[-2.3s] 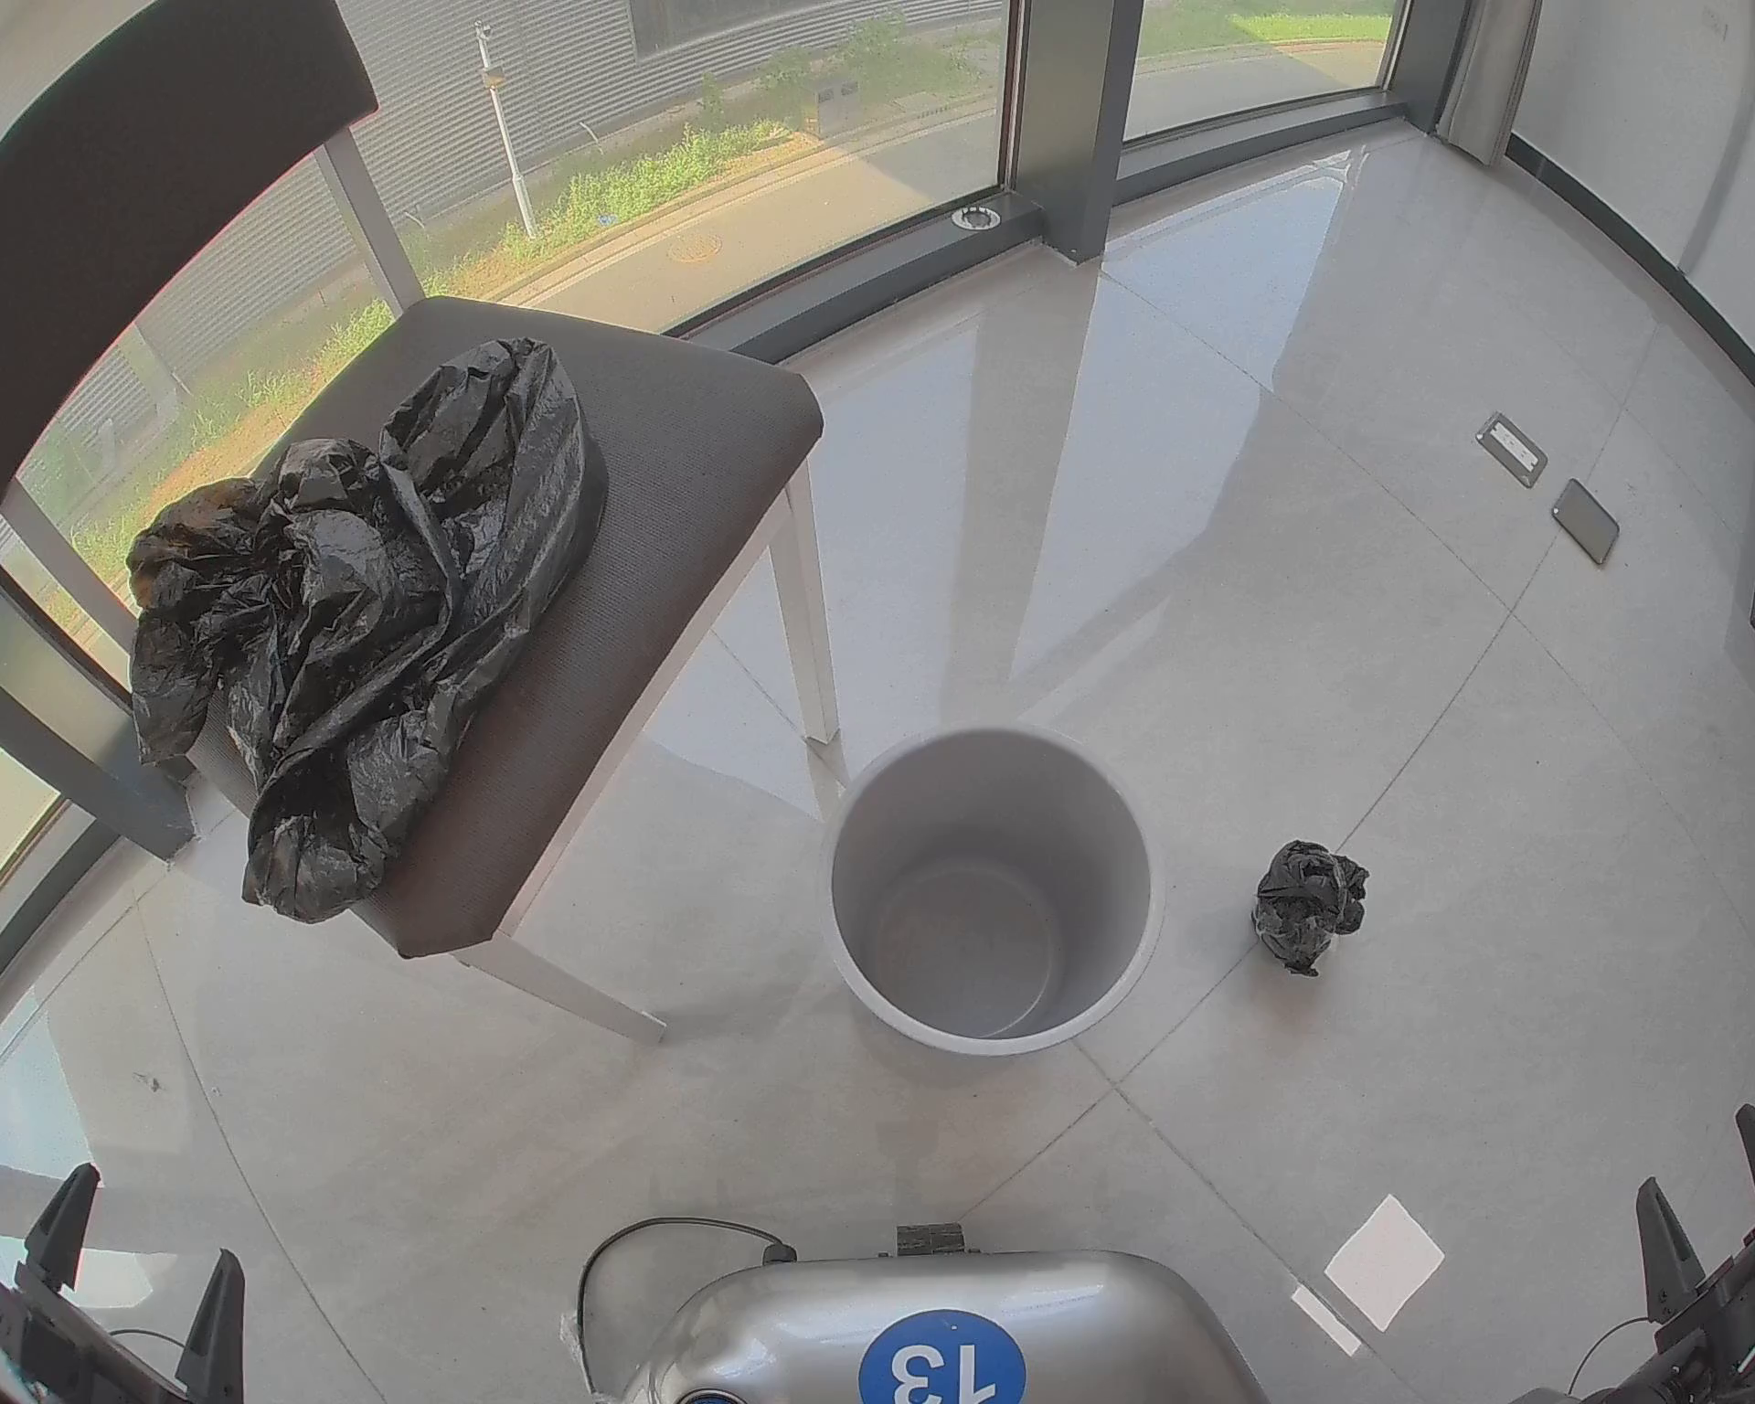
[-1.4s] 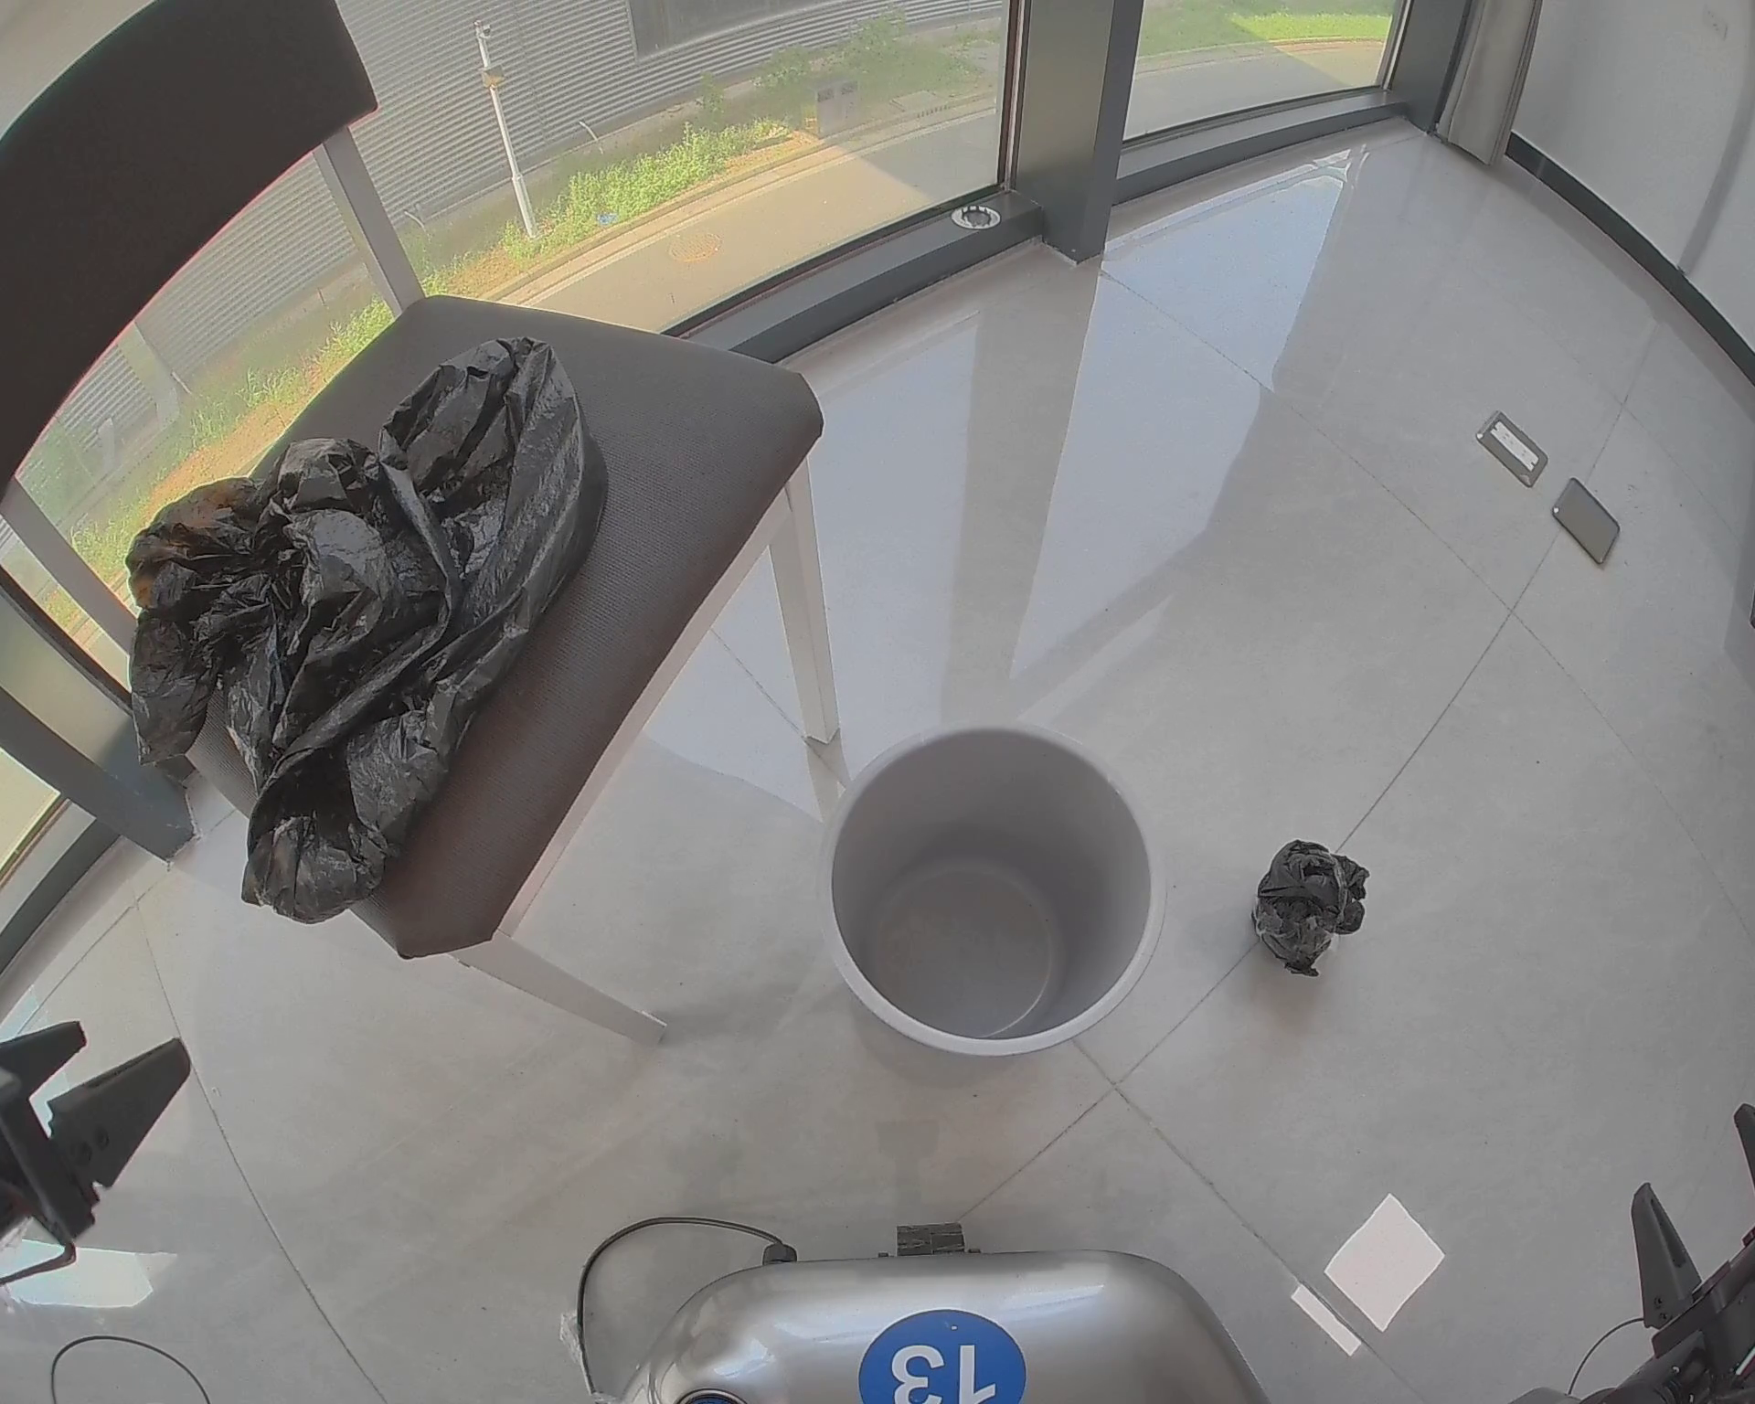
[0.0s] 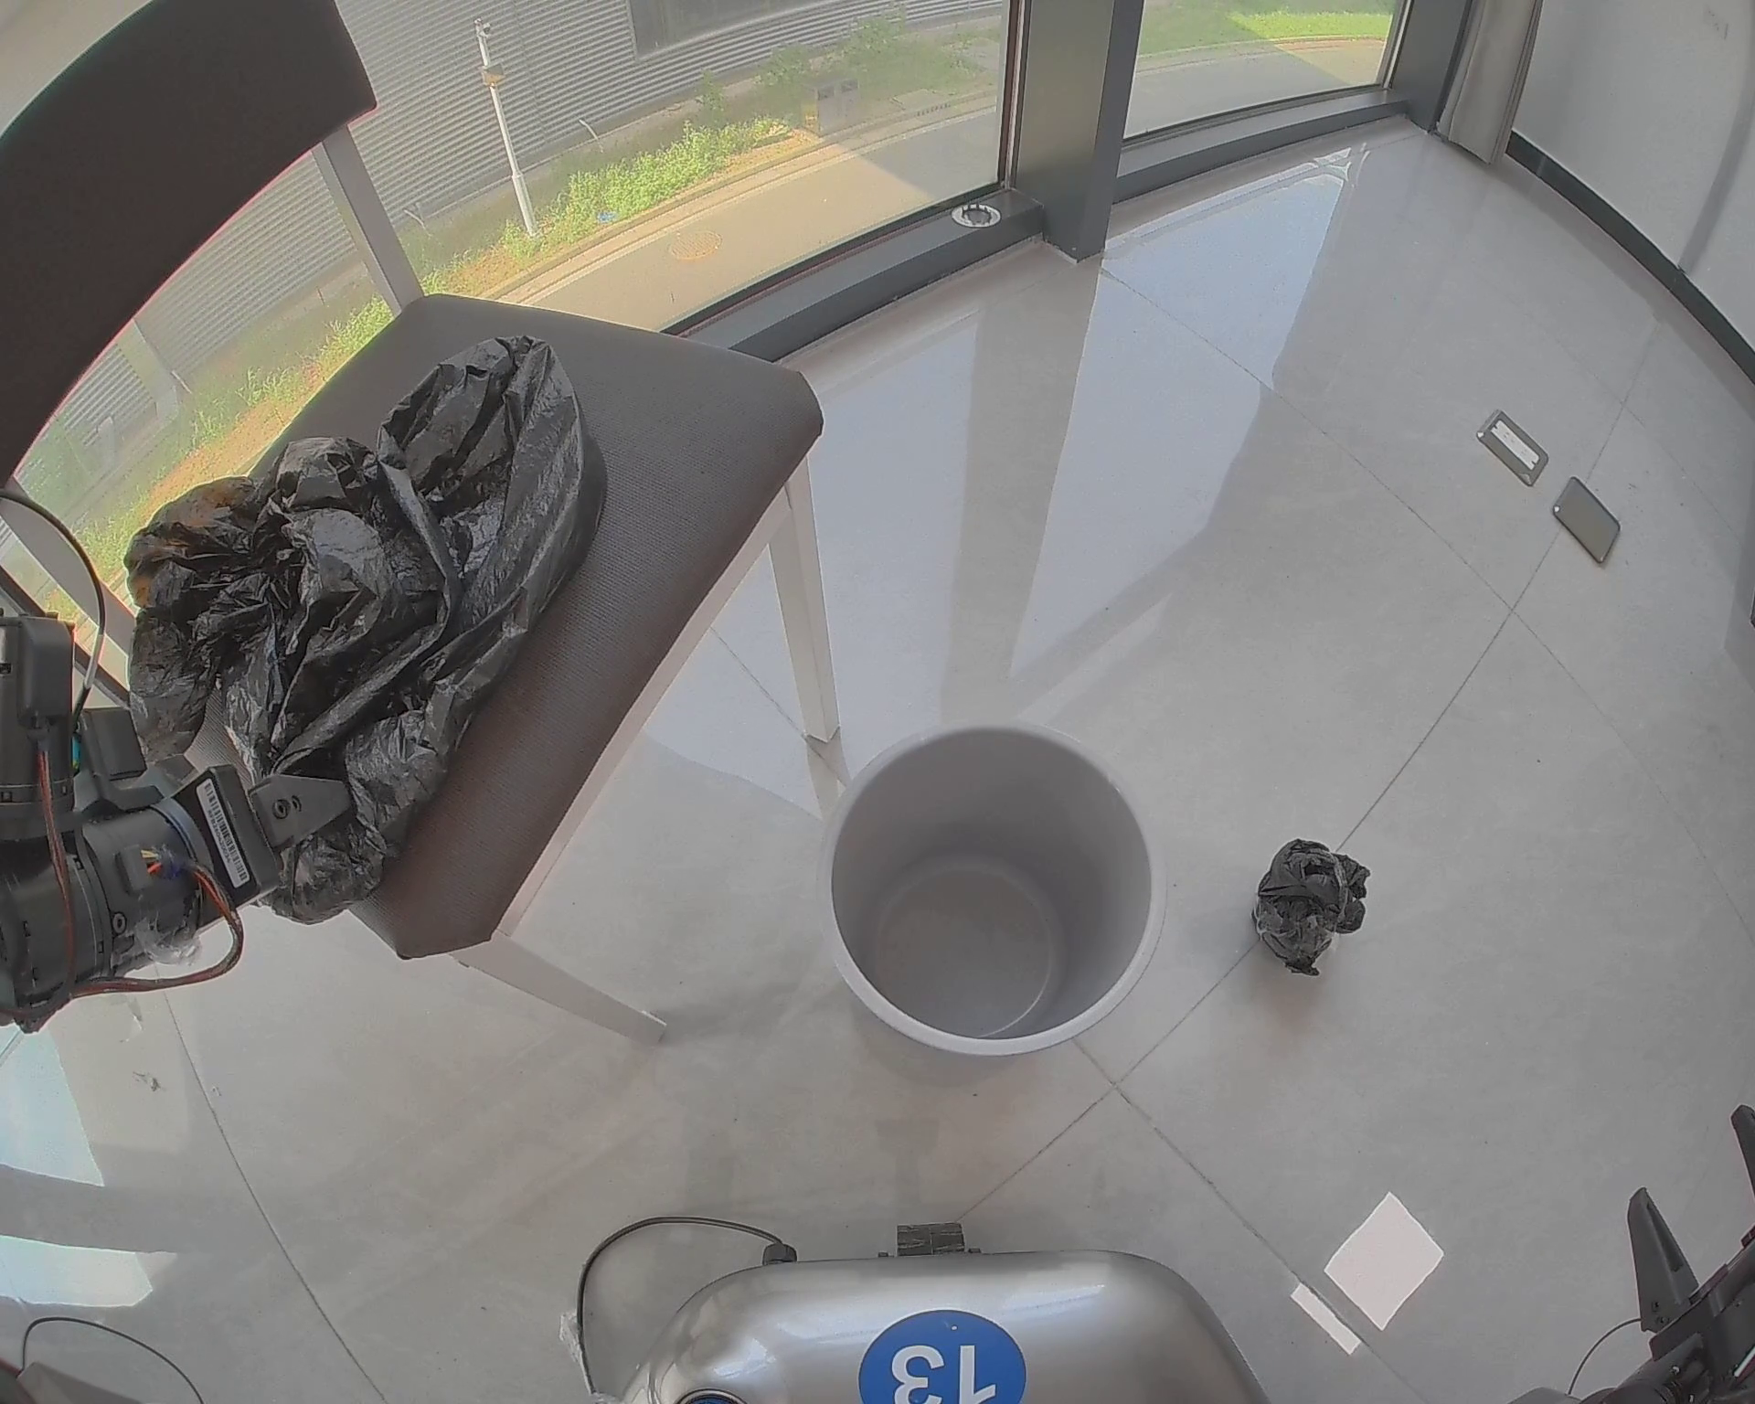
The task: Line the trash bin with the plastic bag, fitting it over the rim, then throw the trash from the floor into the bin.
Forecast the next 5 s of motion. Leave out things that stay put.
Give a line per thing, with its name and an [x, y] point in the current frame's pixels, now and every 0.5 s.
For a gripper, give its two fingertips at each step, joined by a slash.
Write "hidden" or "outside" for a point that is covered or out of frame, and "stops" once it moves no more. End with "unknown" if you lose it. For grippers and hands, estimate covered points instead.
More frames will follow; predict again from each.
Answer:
black plastic bin liner: [370, 603] [378, 589] [386, 574] [402, 564] [448, 572] [456, 583] [505, 606] [586, 680] [609, 653] [757, 480] [827, 448]
robot's left gripper: [231, 882]/[348, 813] [295, 884]/[301, 882] [253, 792]/[258, 788] [319, 775]/[325, 772] [388, 712]/[395, 715] [375, 722]/[381, 726] [360, 666]/[366, 673] [427, 575]/[432, 586] [524, 406]/[531, 413] [691, 158]/[702, 159] [876, 1]/outside
robot's right gripper: [1647, 1187]/[1740, 1114] [1649, 1184]/[1742, 1113] [1650, 1184]/[1741, 1113] [1647, 1187]/[1739, 1114] [1626, 1214]/[1729, 1114] [1690, 1169]/outside [1611, 1054]/[1680, 988] [1462, 894]/[1534, 859] [1289, 858]/[1375, 828] [1173, 839]/[1269, 740] [1060, 828]/[1176, 681]

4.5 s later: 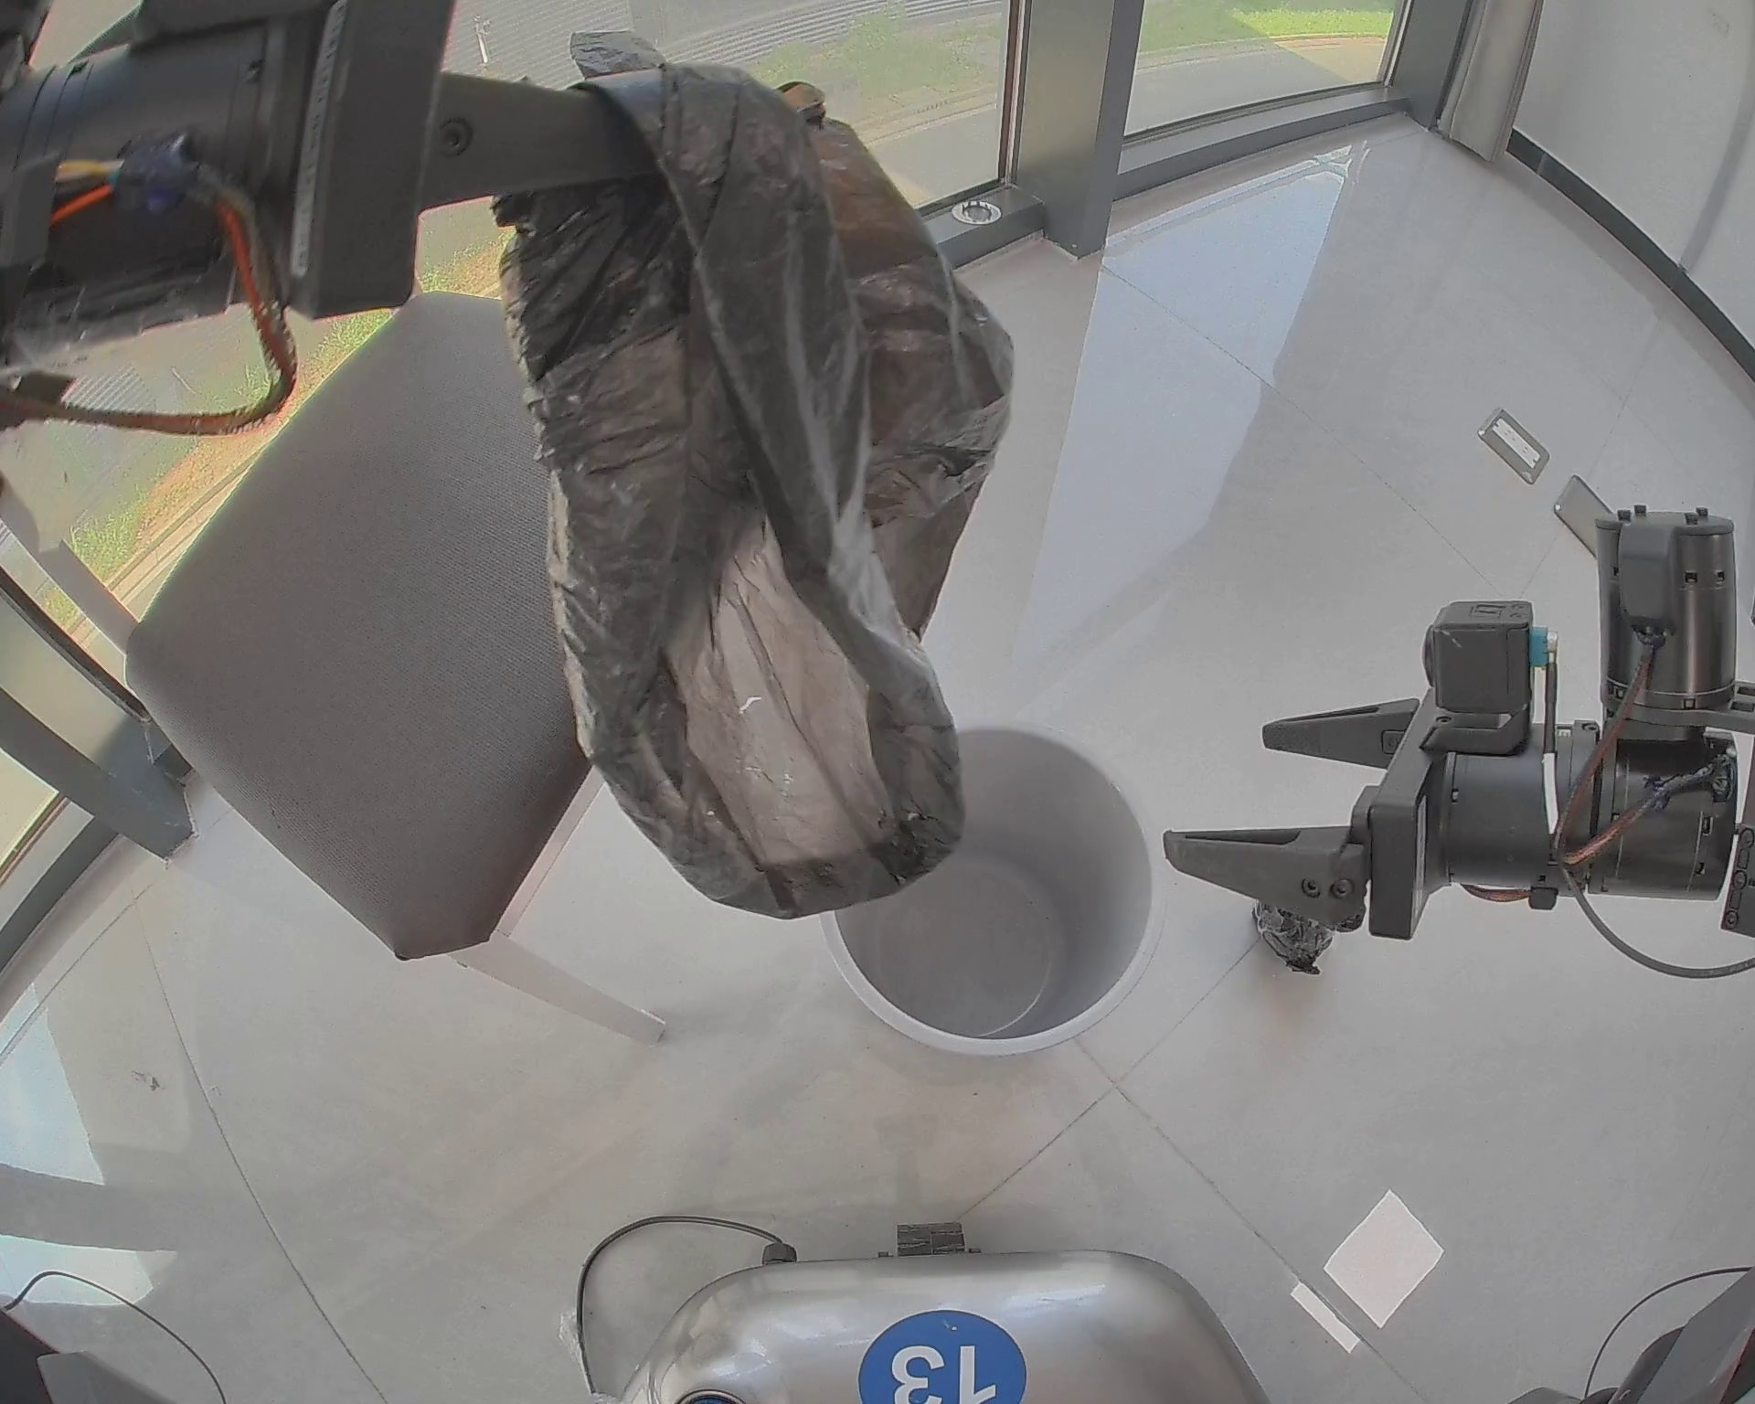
black plastic bin liner: [757, 480] [827, 448] [896, 417] [956, 398] [995, 409] [993, 455] [1046, 613] [1096, 782] [1061, 872] [989, 905] [956, 947]
robot's left gripper: [691, 158]/[702, 159] [876, 1]/outside [910, 12]/[925, 11] outside outside outside [965, 171]/[978, 168] [954, 521]/[965, 522] [951, 606]/[962, 608] [855, 704]/[866, 707] [777, 723]/[789, 726]
robot's right gripper: [1173, 839]/[1269, 740] [1060, 828]/[1176, 681] [1025, 933]/[1136, 764] [977, 890]/[1094, 730] [960, 821]/[1064, 708] [1023, 796]/[1029, 790] [1242, 944]/[1247, 938] [1253, 1043]/[1257, 1037] [1196, 1107]/[1199, 1101] [1146, 1152]/[1150, 1146] [1088, 1184]/[1092, 1177]

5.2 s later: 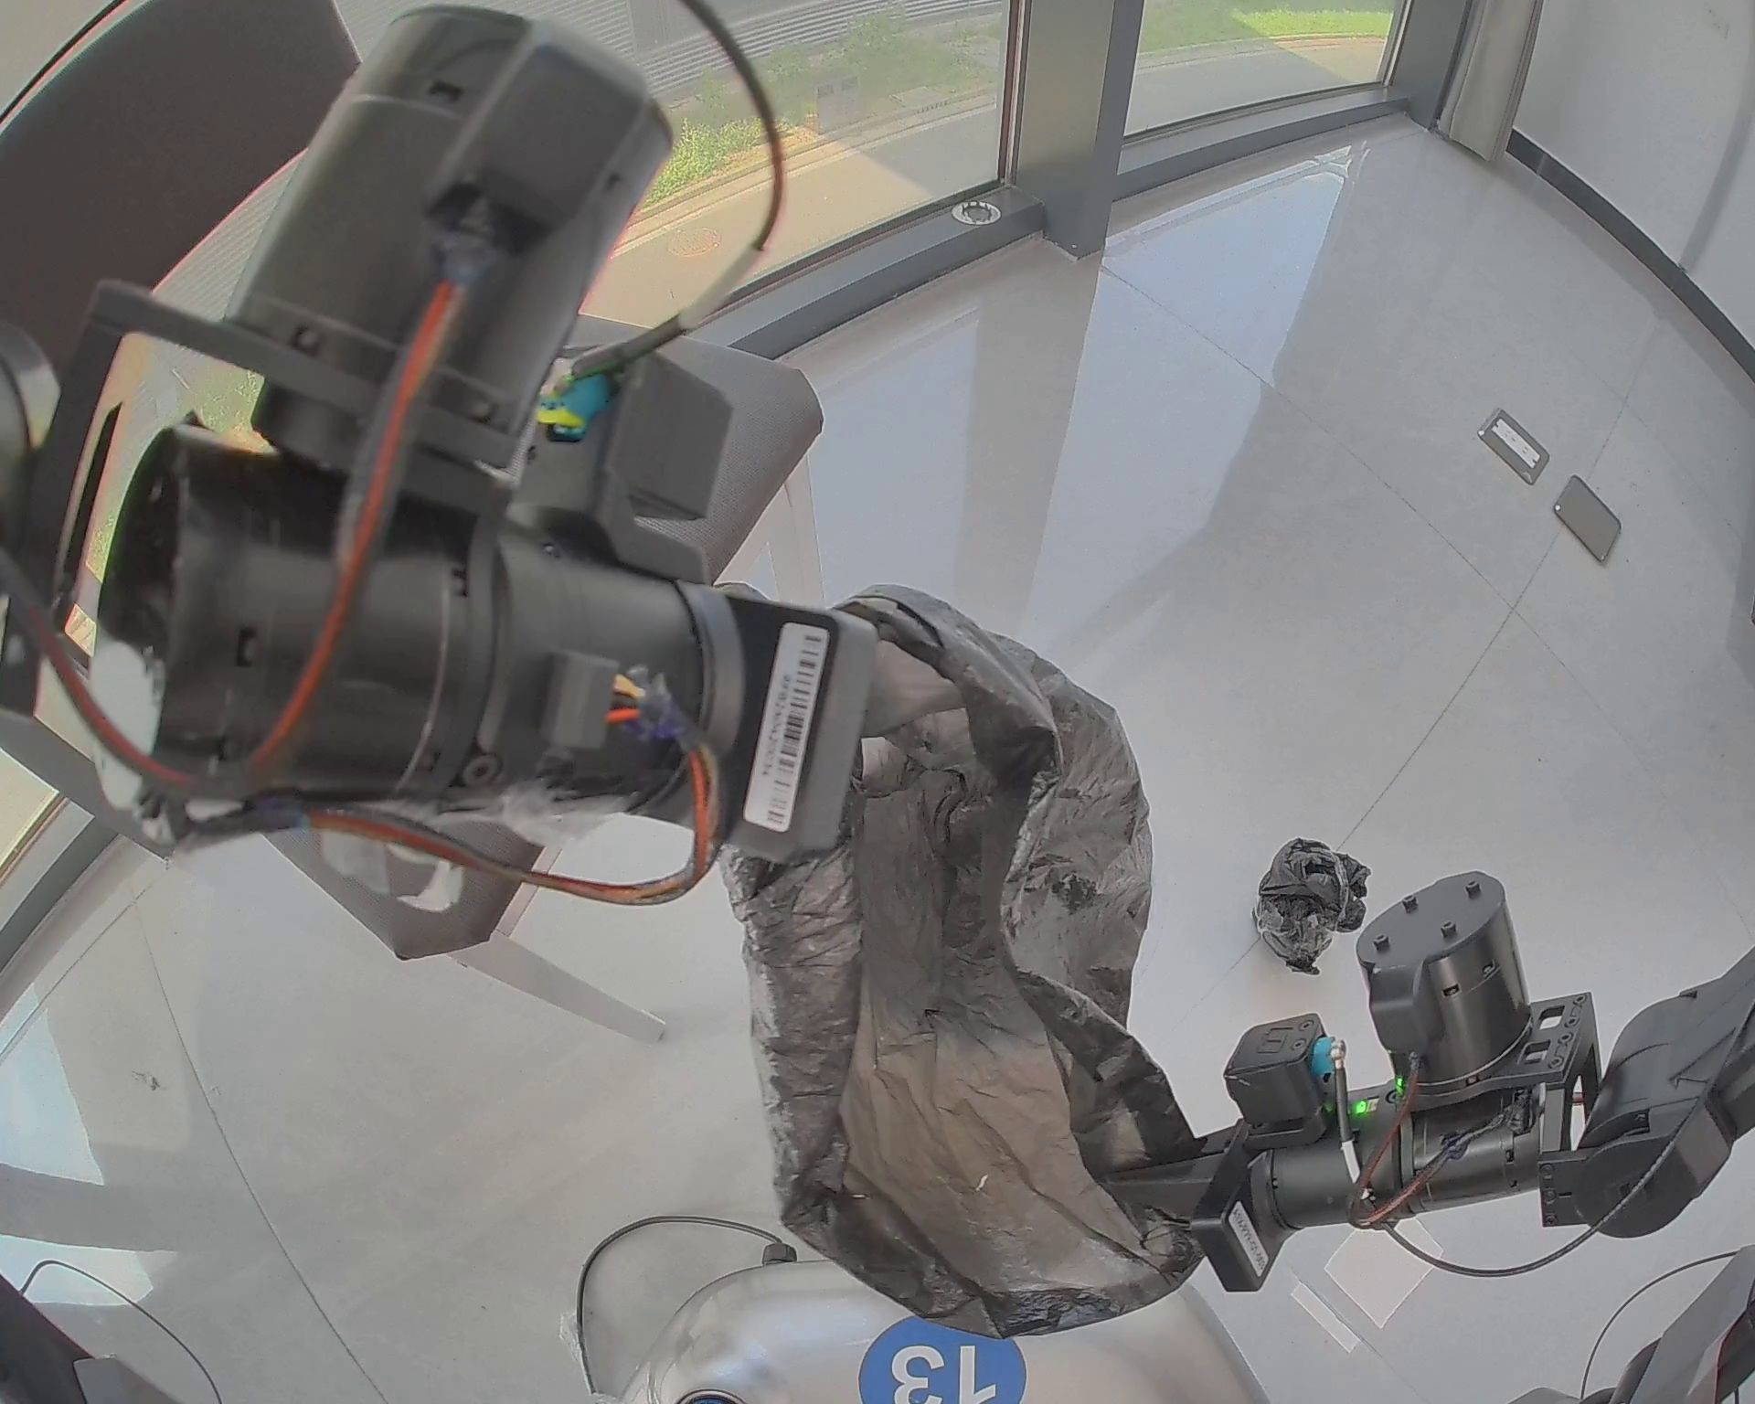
black plastic bin liner: [954, 965] [1056, 946] [1083, 946] [1082, 943] [1081, 940] [1062, 914] [1017, 856] [1028, 851] [1038, 846] [1028, 864] [1018, 866]
robot's left gripper: [825, 733]/[836, 736] [920, 726]/[930, 727] [893, 749]/[901, 748] [851, 742]/[859, 740] [873, 737]/[880, 736] [817, 751]/[823, 750] [787, 739]/[793, 737] [849, 771]/[856, 770] [824, 766]/[830, 764] [817, 814]/[824, 813] [791, 834]/[798, 834]
robot's right gripper: [1113, 1182]/[1117, 1176] [1217, 1165]/[1221, 1160] [1249, 1120]/[1253, 1116] [1258, 1076]/[1262, 1071] [1262, 1074]/[1266, 1069] [1237, 1048]/[1242, 1044] [1212, 904]/[1217, 901] [1211, 900]/[1215, 897] [1212, 846]/[1216, 844] [1191, 852]/[1196, 850] [1140, 885]/[1145, 882]

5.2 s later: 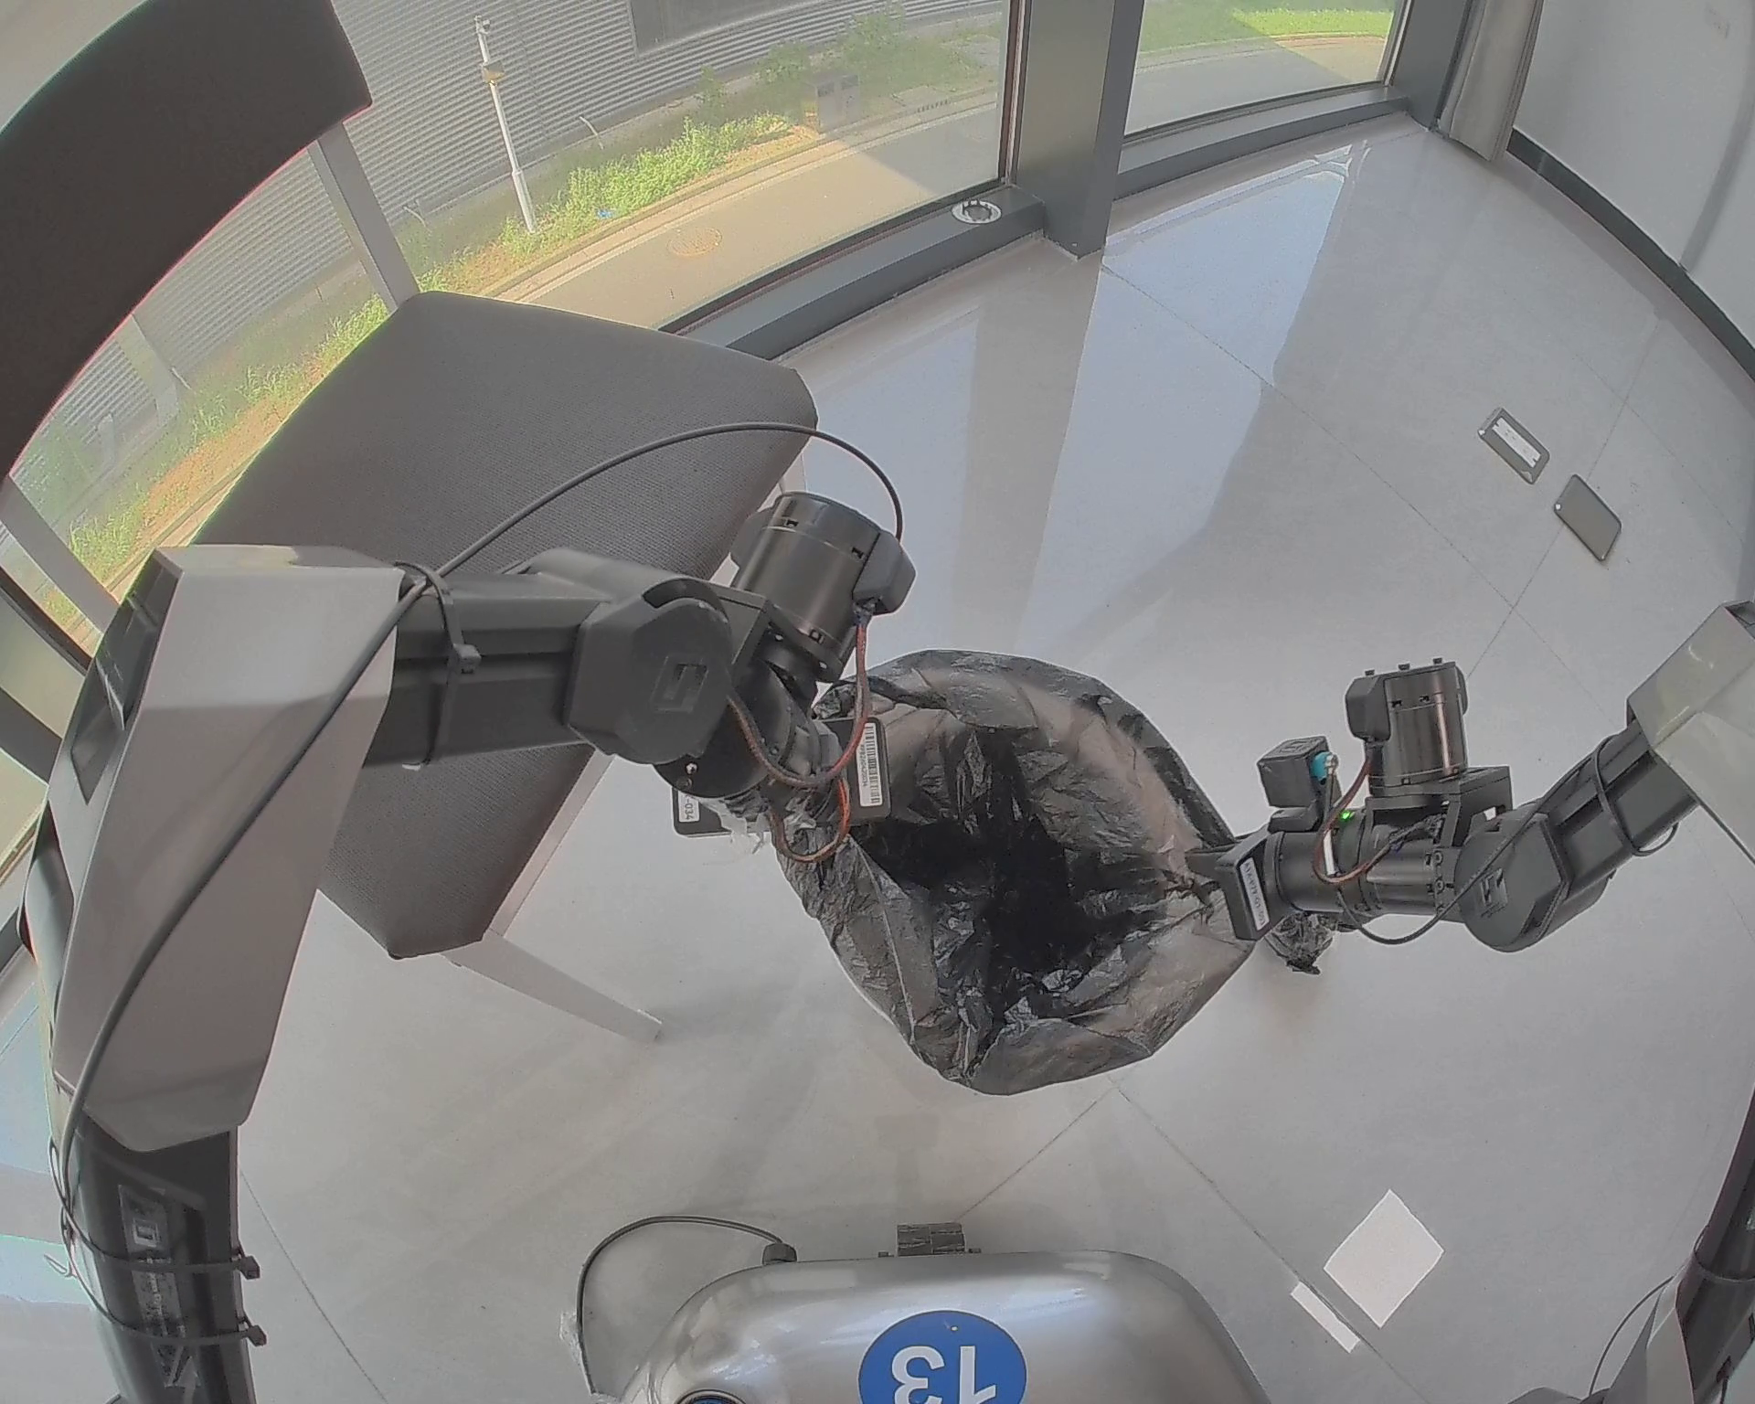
black plastic bin liner: [1015, 867] [993, 868] [968, 869] [961, 867] [964, 871] [970, 878] stops
robot's left gripper: [807, 813]/[814, 813] [814, 800]/[821, 799] [793, 781]/[799, 780] [746, 774]/[752, 773] [720, 770]/[726, 769] [682, 795]/[826, 774] [737, 776]/[895, 757] [738, 742]/[912, 721] [704, 707]/[885, 696] [694, 692]/[879, 679] [688, 699]/[873, 686]
robot's right gripper: [1189, 860]/[1194, 857] [1200, 846]/[1220, 834] [1174, 882]/[1269, 816] [1189, 897]/[1285, 820] [1192, 895]/[1289, 815] [1193, 909]/[1289, 823] [1193, 905]/[1288, 817] [1084, 866]/[1177, 772] [974, 959]/[1064, 851] [969, 983]/[1054, 880] [1036, 885]/[1124, 795]

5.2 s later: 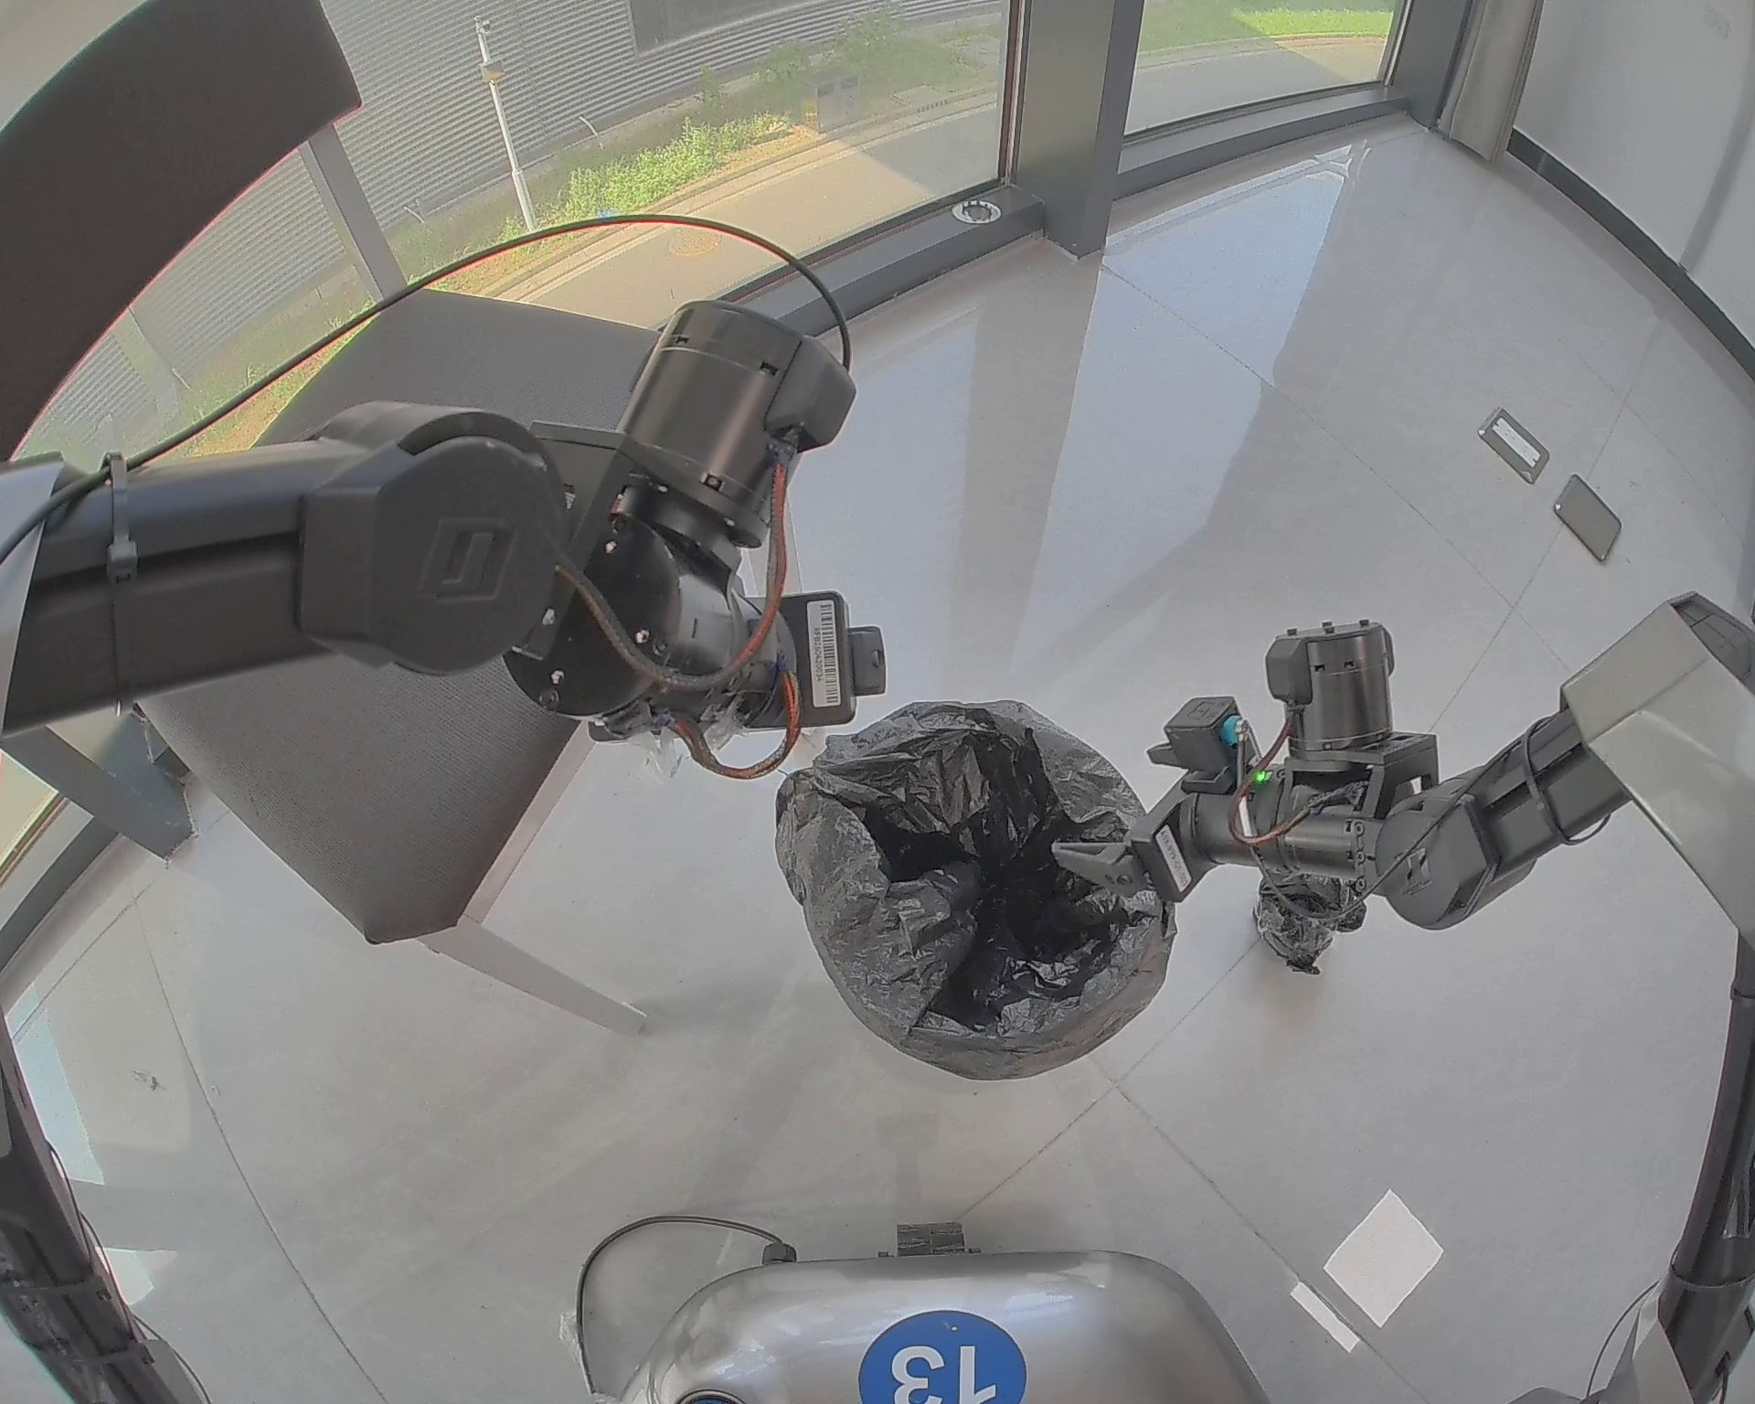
small crumpled black trash bundle: [1308, 902] [1308, 902] [1308, 902] [1308, 902] [1308, 902] [1298, 894] [1249, 853] [1200, 812] [1113, 847] [1063, 875] [1042, 886]
robot's left gripper: [681, 709]/[866, 697] [661, 691]/[852, 675] [683, 614]/[884, 593] [696, 602]/[897, 579] [704, 618]/[904, 598] [725, 629]/[925, 613] [757, 671]/[959, 665] [754, 699]/[959, 704] [675, 663]/[888, 661] [617, 629]/[824, 617] [577, 640]/[780, 627]
robot's right gripper: [1061, 847]/[1152, 760] [1211, 826]/[1298, 752] [1327, 871]/[1406, 806] [1304, 908]/[1379, 849] [1289, 899]/[1362, 843] [1329, 881]/[1333, 878] [1384, 765]/[1388, 762] [1256, 743]/[1260, 736] [1149, 815]/[1153, 806] [1061, 811]/[1066, 805] [1057, 859]/[1061, 853]

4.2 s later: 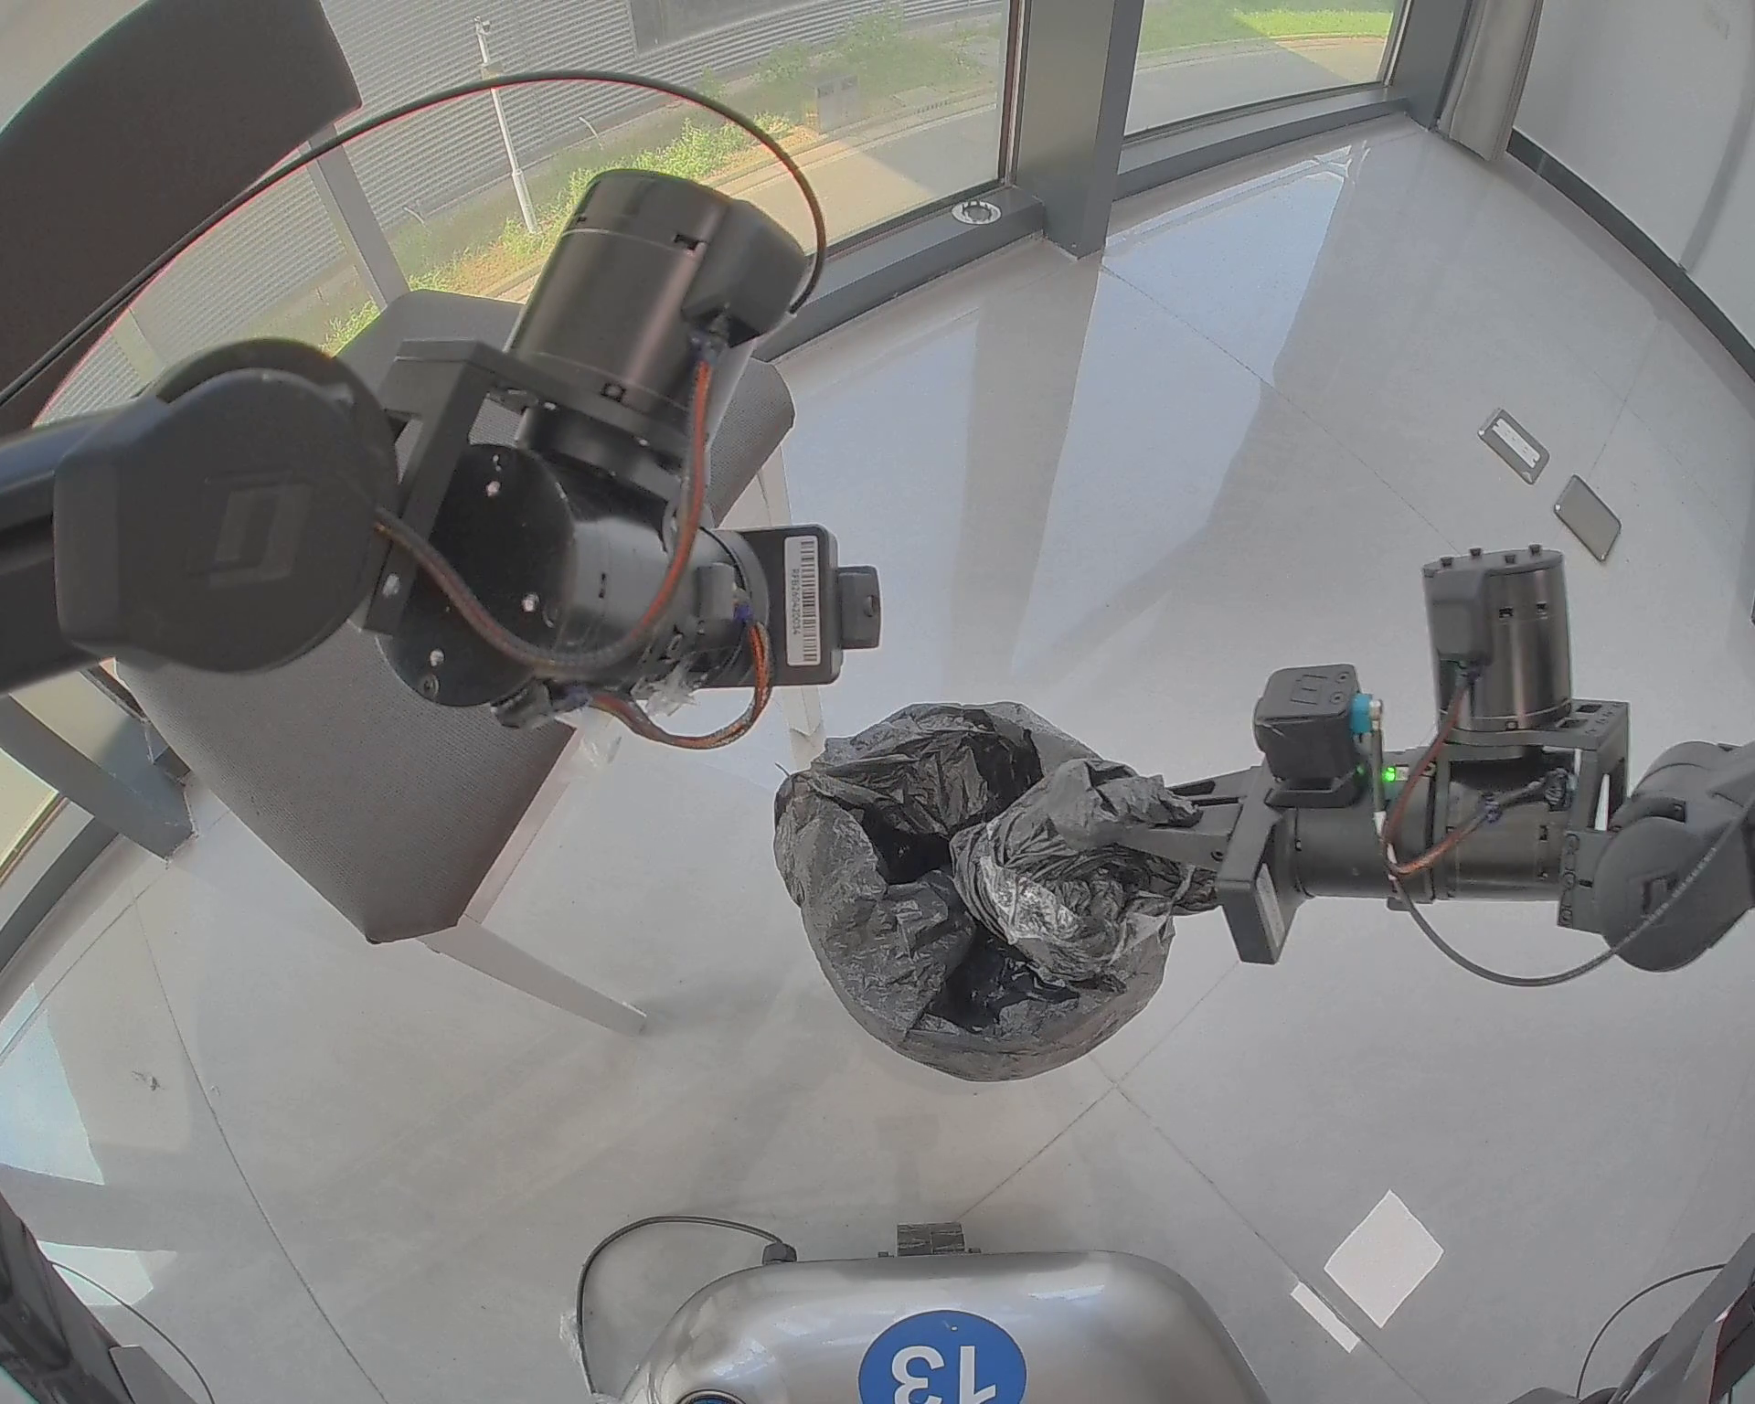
small crumpled black trash bundle: [1075, 869] [1054, 880] [1030, 892] [1001, 907] [993, 915] [993, 916] stops
robot's left gripper: [655, 644]/[867, 638] [593, 637]/[798, 625] [572, 646]/[775, 635] [560, 655]/[762, 644] [533, 705]/[737, 709] [438, 663]/[643, 682] [35, 648]/[176, 672] outside outside outside outside/[106, 1180]
robot's right gripper: [1111, 825]/[1115, 818] [1062, 842]/[1067, 836] [1036, 855]/[1041, 850] [999, 895]/[1078, 800] [1105, 790]/[1195, 697] [1509, 755]/[1598, 680] [1740, 975]/outside [1699, 1223]/outside [1616, 1259]/[1704, 1143] stops

